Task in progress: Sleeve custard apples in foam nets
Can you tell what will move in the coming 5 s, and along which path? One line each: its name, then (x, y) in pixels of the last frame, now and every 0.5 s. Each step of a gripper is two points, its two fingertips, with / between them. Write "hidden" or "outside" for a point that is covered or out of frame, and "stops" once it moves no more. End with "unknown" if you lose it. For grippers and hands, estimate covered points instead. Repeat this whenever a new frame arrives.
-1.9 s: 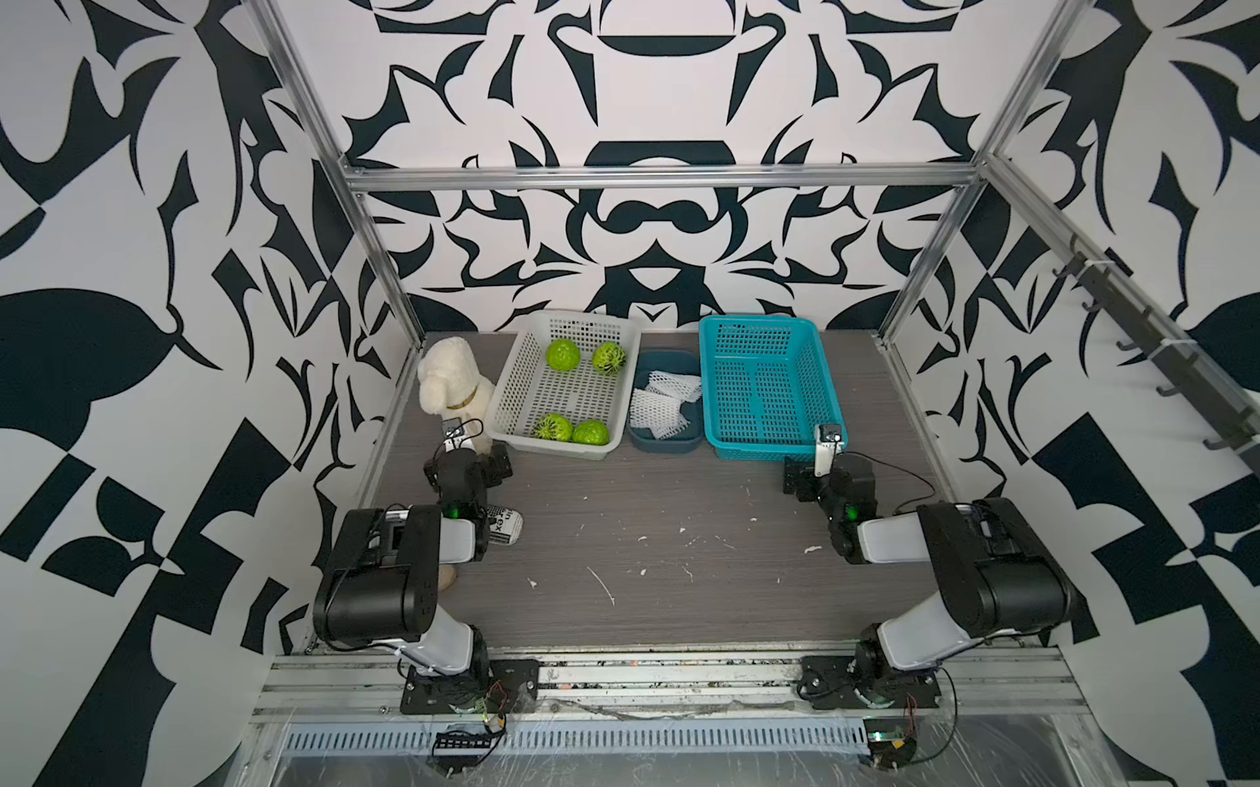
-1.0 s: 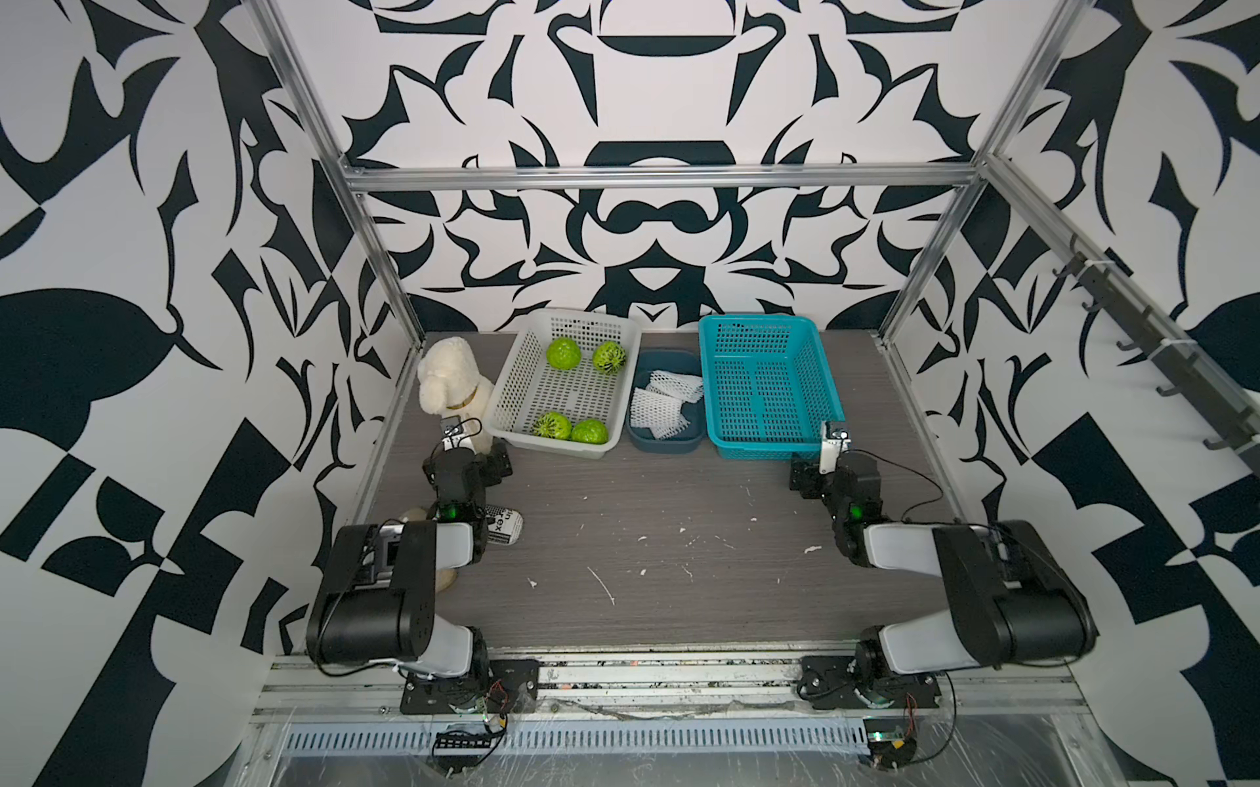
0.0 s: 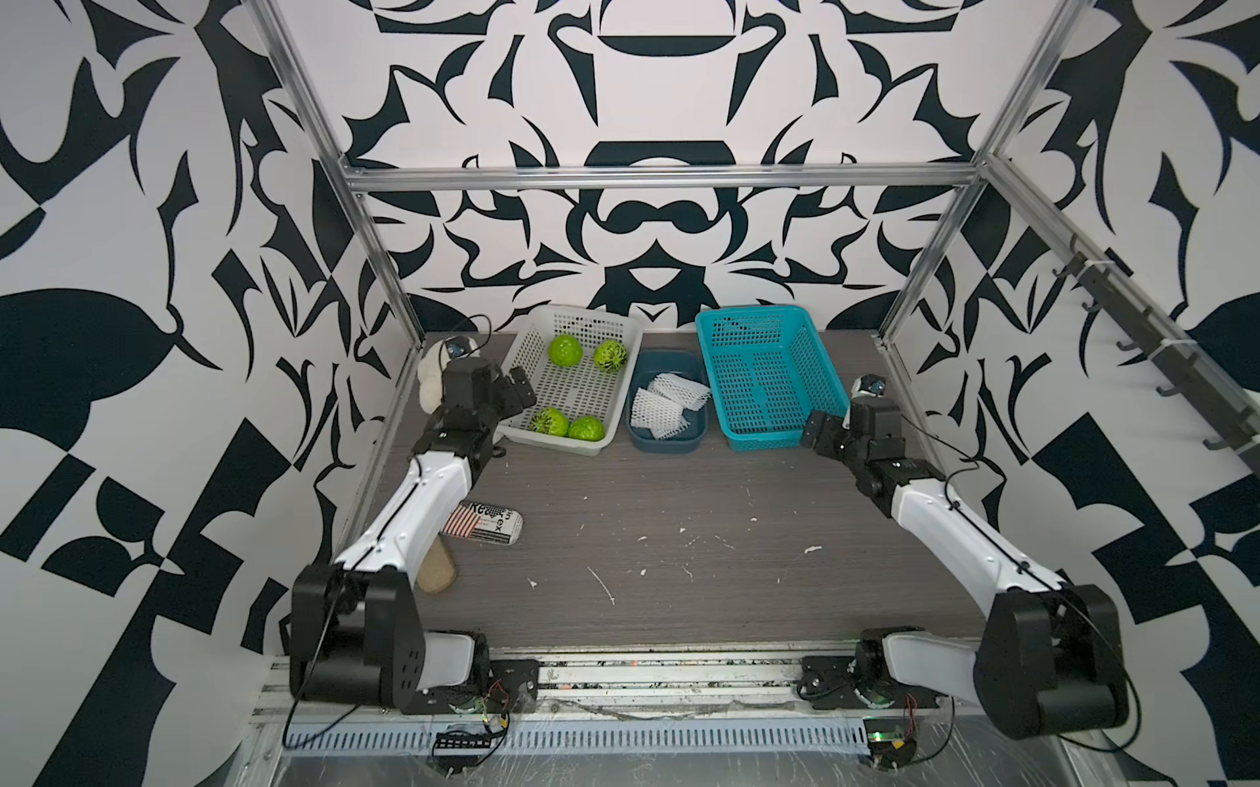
green custard apple: (551, 423) (551, 423) (553, 424) (555, 425) (560, 406) (641, 458) (671, 493) (681, 515) (682, 523) (688, 534) (686, 536)
robot's left gripper: (476, 393)/(524, 375) (520, 407)/(566, 397) (529, 420)/(569, 413) (535, 420)/(569, 413) (533, 393)/(569, 385) (621, 439)/(659, 436) (665, 491)/(703, 496) (656, 494)/(705, 501) (594, 442)/(643, 434) (560, 424)/(607, 410) (564, 430)/(611, 419)
robot's right gripper: (811, 418)/(859, 434) (801, 416)/(849, 431) (800, 419)/(848, 433) (803, 419)/(851, 432) (806, 415)/(856, 429) (804, 416)/(852, 431) (793, 424)/(839, 438) (775, 424)/(820, 433) (725, 398)/(764, 397) (661, 394)/(690, 386) (675, 390)/(678, 389)

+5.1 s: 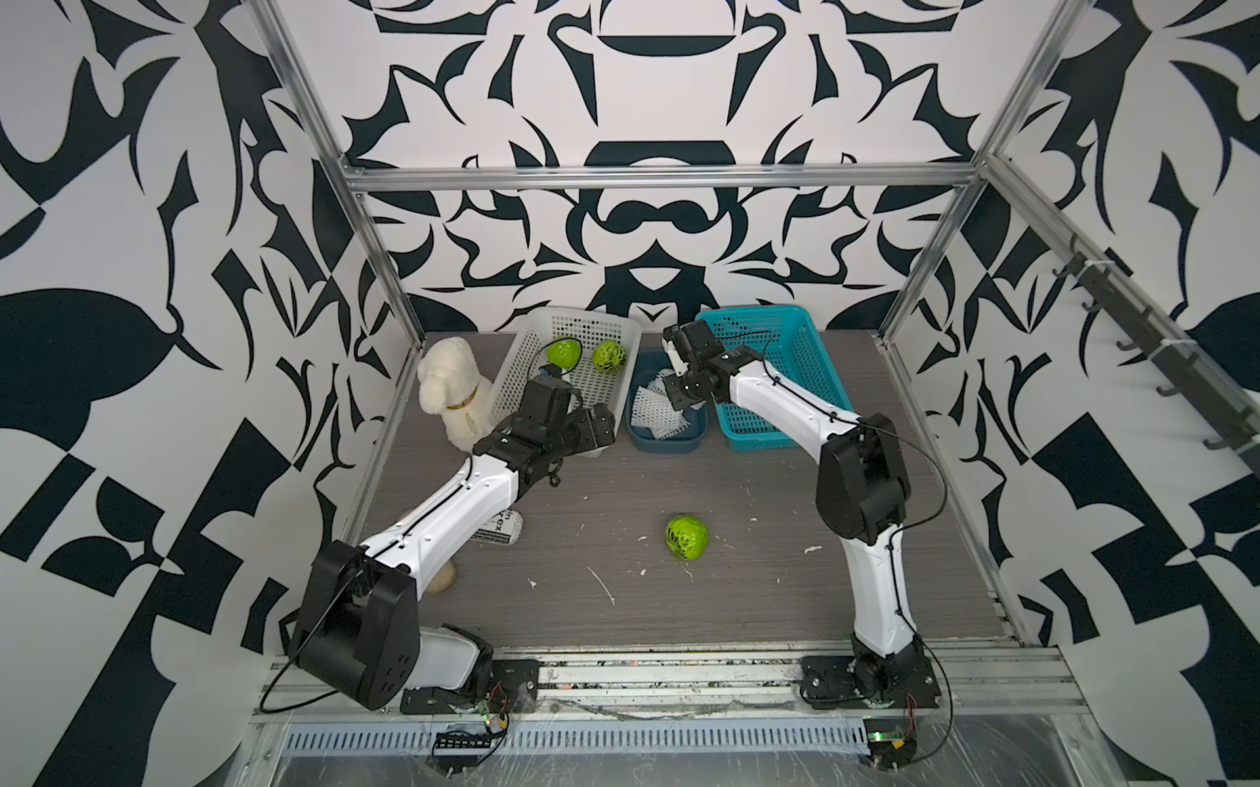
white foam net: (675, 393) (679, 360) (687, 407) (684, 404) (681, 404) (674, 401) (674, 405) (679, 413) (683, 419) (673, 415) (693, 439)
robot's left gripper: (567, 430)/(613, 419) (607, 432)/(655, 438) (656, 426)/(700, 449) (672, 422)/(701, 439) (683, 423)/(684, 424) (667, 420)/(668, 421) (673, 419)/(675, 419) (675, 432)/(677, 432) (668, 436)/(669, 436) (659, 433)/(661, 434) (683, 457)/(684, 458)
robot's right gripper: (677, 388)/(677, 388) (691, 360)/(692, 360) (694, 403)/(694, 403) (693, 402)/(693, 402) (695, 402)/(698, 403) (709, 395)/(733, 403) (694, 433)/(716, 434) (695, 429)/(713, 429) (707, 424)/(707, 424) (694, 427)/(718, 426) (724, 403)/(746, 406)

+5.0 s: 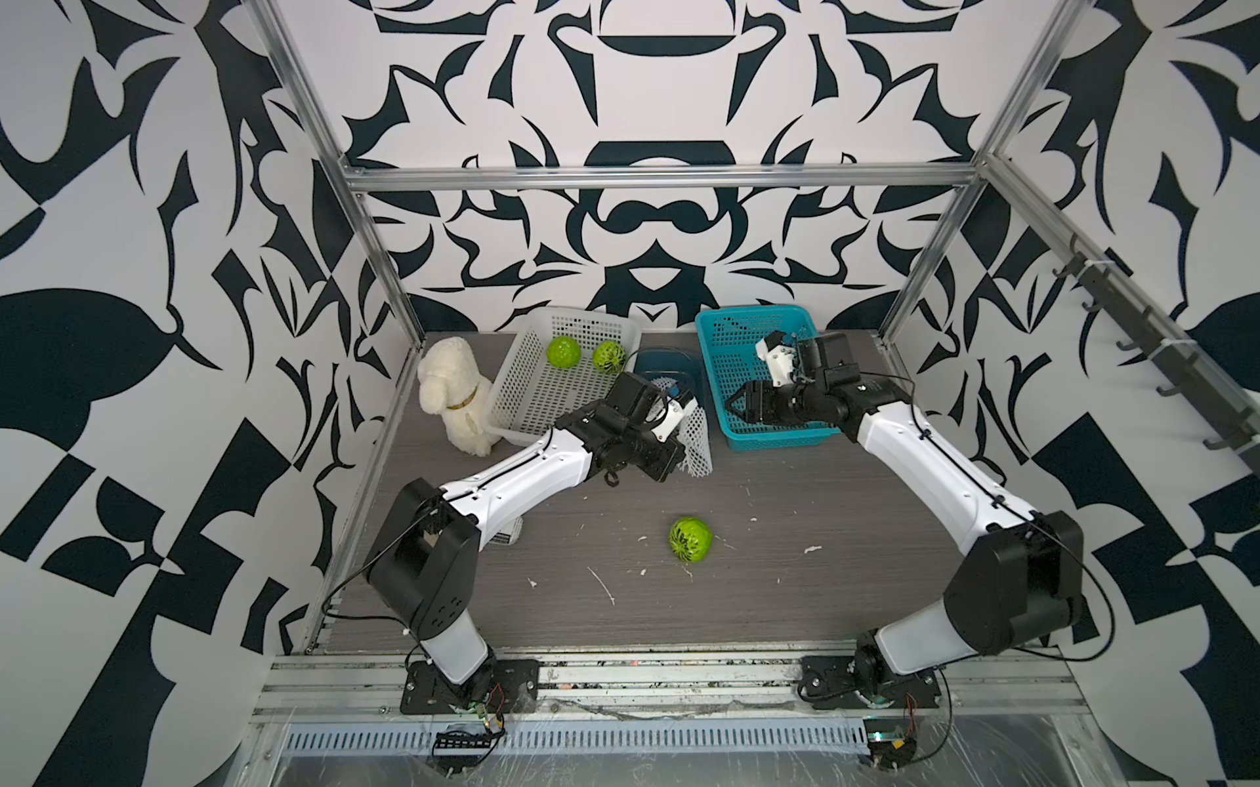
white foam net: (693, 439) (707, 456) (704, 457) (702, 458) (703, 461) (718, 469) (720, 486) (709, 505) (697, 523) (686, 527) (683, 526)
robot's left gripper: (683, 457)/(684, 458) (693, 472)/(694, 473) (688, 468)/(689, 469) (681, 466)/(682, 467) (677, 461)/(681, 464) (627, 465)/(669, 491) (607, 466)/(648, 475) (606, 476)/(646, 481) stops
robot's right gripper: (724, 403)/(746, 406) (707, 413)/(723, 417) (715, 423)/(720, 425) (711, 429)/(719, 432) (712, 437)/(712, 437) (731, 437)/(731, 437) (710, 491)/(711, 491) (688, 506)/(688, 506) (706, 530)/(707, 530) (684, 519)/(684, 519) (669, 505)/(669, 505)

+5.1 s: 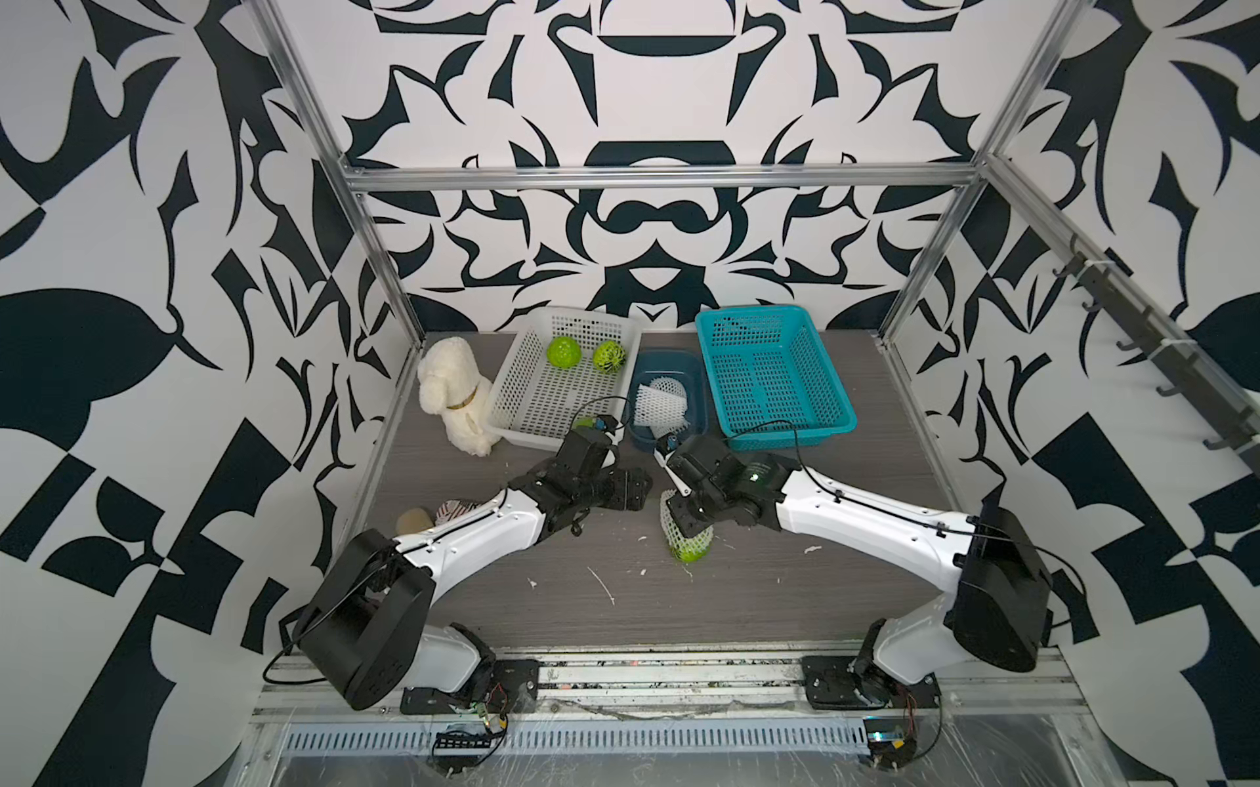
white foam net: (683, 525) (683, 534) (690, 539) (690, 543) stops
robot's left gripper: (611, 478)/(651, 483) (610, 477)/(650, 482) (616, 479)/(655, 483) (652, 501)/(689, 509) (650, 514)/(682, 520) (649, 515)/(682, 521) (655, 517)/(688, 524) (655, 519)/(688, 524) (646, 523)/(682, 529) (646, 522)/(682, 527) (638, 508)/(680, 512)
robot's right gripper: (673, 508)/(673, 508) (667, 519)/(667, 519) (681, 529)/(684, 528) (679, 537)/(689, 532) (681, 539)/(692, 533) (684, 527)/(703, 518) (706, 523)/(716, 521) (714, 534)/(720, 534) (704, 537)/(728, 534) (687, 549)/(728, 534) (678, 564)/(720, 542)

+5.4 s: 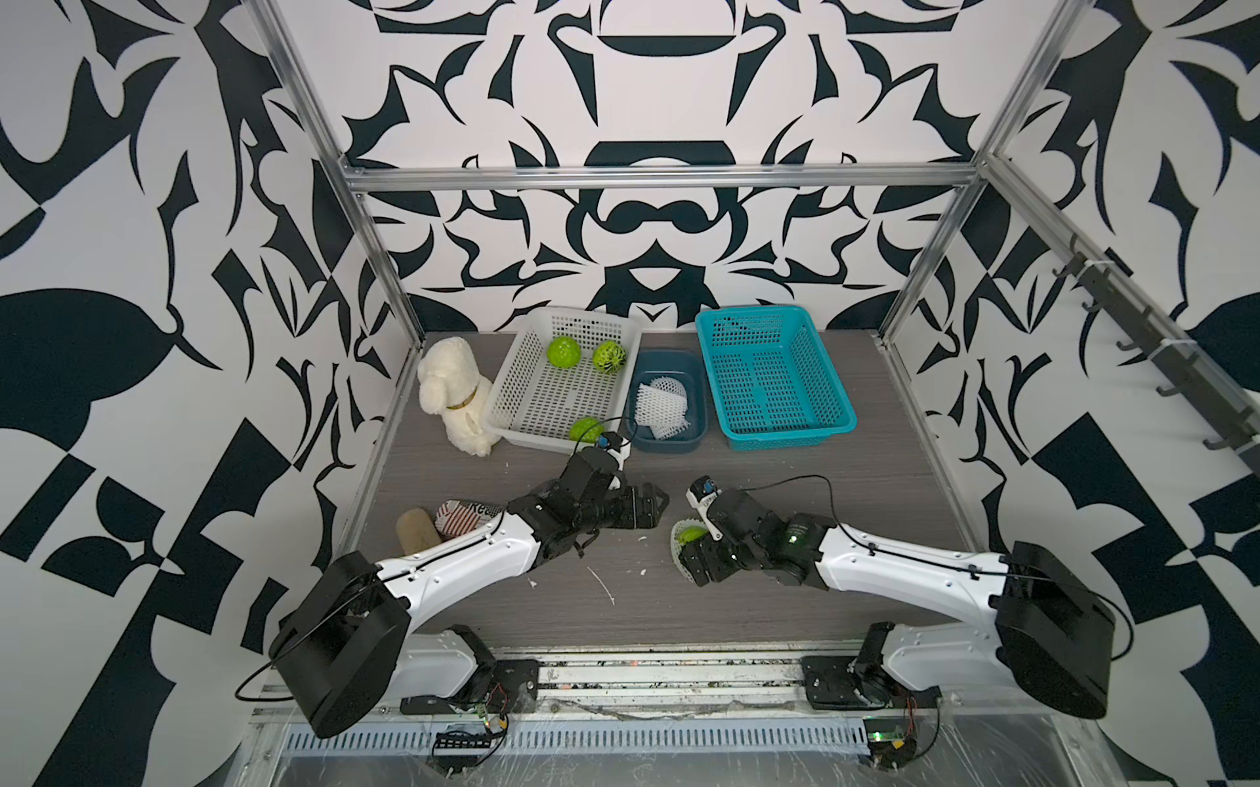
green custard apple: (693, 545) (690, 545) (690, 544) (693, 510) (688, 455) (679, 430) (674, 421) (676, 420) (677, 419) (696, 388) (721, 358)
white foam net: (693, 547) (690, 549) (690, 548) (691, 513) (686, 455) (677, 430) (674, 421) (676, 420) (677, 419) (694, 388) (720, 358)
robot's left gripper: (625, 499)/(668, 500) (625, 499)/(667, 500) (625, 498)/(667, 500) (584, 469)/(630, 462) (549, 481)/(592, 463) stops
robot's right gripper: (674, 559)/(712, 539) (671, 562)/(707, 542) (674, 560)/(701, 545) (679, 518)/(707, 515) (675, 448)/(698, 455) (669, 429)/(687, 438) (666, 419)/(682, 427) (671, 417)/(686, 425) (671, 420)/(687, 428) (677, 393)/(694, 401) (731, 337)/(749, 352)

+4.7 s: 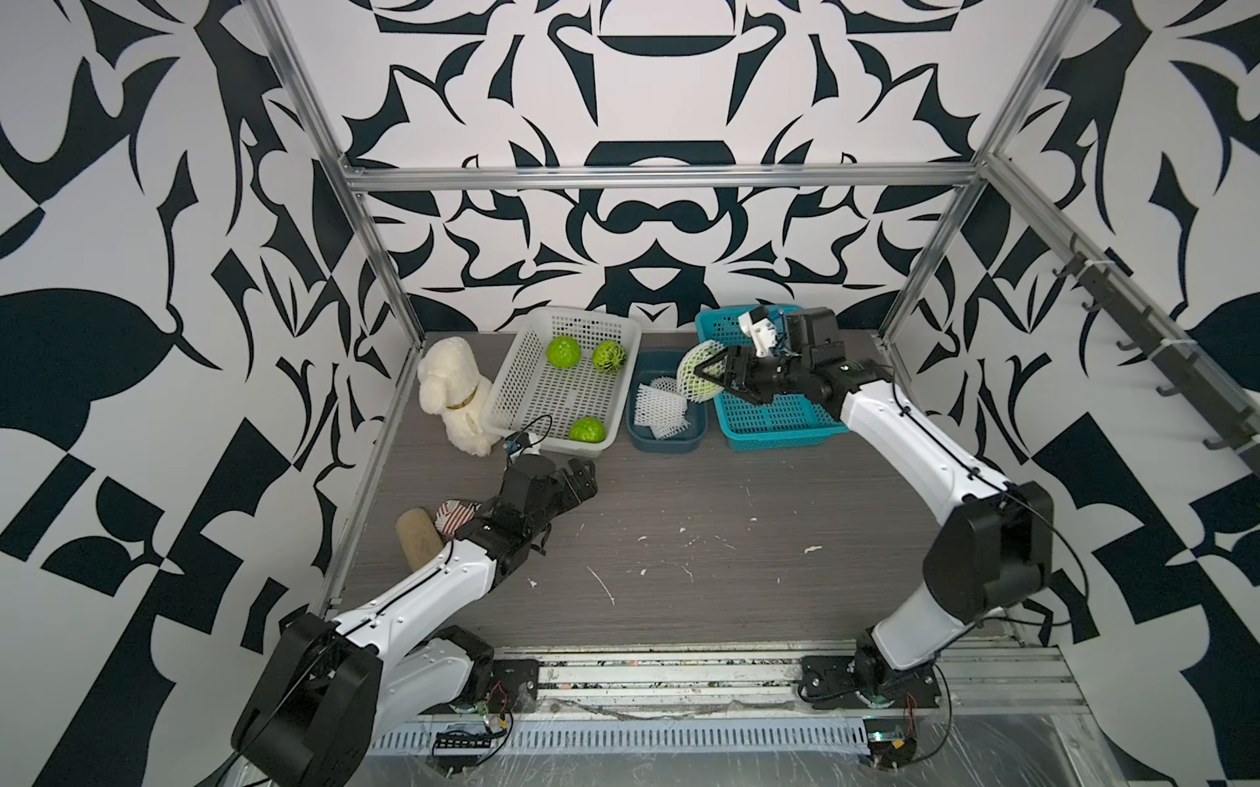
green custard apple: (705, 372) (732, 348) stops
white foam net: (703, 372) (731, 348) stops
robot's left gripper: (550, 485)/(591, 464) (541, 486)/(584, 467) (534, 485)/(577, 465) (536, 489)/(579, 468) (537, 489)/(580, 468) (538, 489)/(581, 468) (540, 486)/(582, 465) (536, 456)/(579, 436) (537, 385)/(578, 365) (543, 365)/(581, 347) (545, 359)/(579, 340)
robot's right gripper: (698, 369)/(716, 380) (741, 328)/(759, 343) (732, 343)/(751, 358) (727, 344)/(747, 358) (723, 343)/(753, 363) (721, 346)/(752, 366) (720, 347)/(751, 366) (732, 327)/(765, 347) (744, 343)/(781, 360) (747, 362)/(786, 376) (748, 365)/(788, 376)

